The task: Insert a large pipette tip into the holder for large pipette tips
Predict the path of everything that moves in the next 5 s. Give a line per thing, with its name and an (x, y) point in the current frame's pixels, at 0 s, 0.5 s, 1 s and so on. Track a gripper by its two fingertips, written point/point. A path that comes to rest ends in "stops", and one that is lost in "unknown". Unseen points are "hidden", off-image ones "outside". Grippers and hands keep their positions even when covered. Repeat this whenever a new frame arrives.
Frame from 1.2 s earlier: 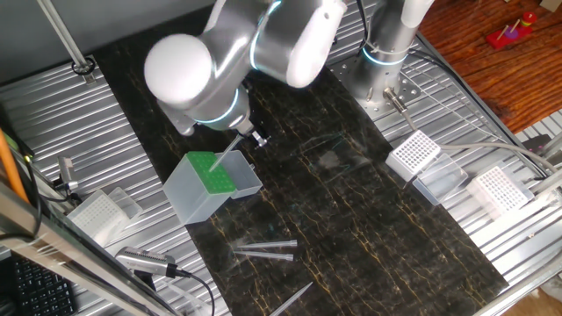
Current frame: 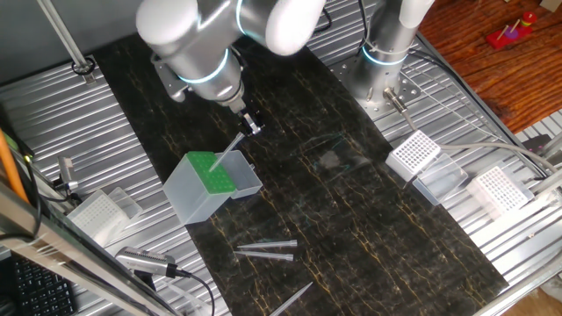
large clear pipette tip: (227, 153) (227, 153) (227, 153) (227, 153) (227, 153) (227, 153) (226, 153) (223, 155) (220, 158) (218, 161) (216, 163)
gripper: (256, 127)/(256, 127) (255, 123)/(255, 123) (249, 124)/(249, 124) (243, 125)/(243, 125) (243, 126)/(243, 126) (246, 125)/(246, 125) (244, 131)/(244, 131) (235, 132)/(235, 132) (224, 138)/(224, 138) (248, 128)/(248, 128) (246, 137)/(246, 137)

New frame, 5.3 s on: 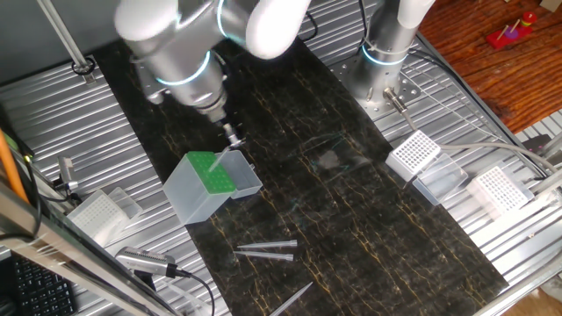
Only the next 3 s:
large clear pipette tip: (214, 165) (210, 170) (206, 174) (202, 179) stops
gripper: (238, 141)/(238, 141) (213, 156)/(213, 156) (220, 151)/(220, 151) (222, 153)/(220, 146) stops

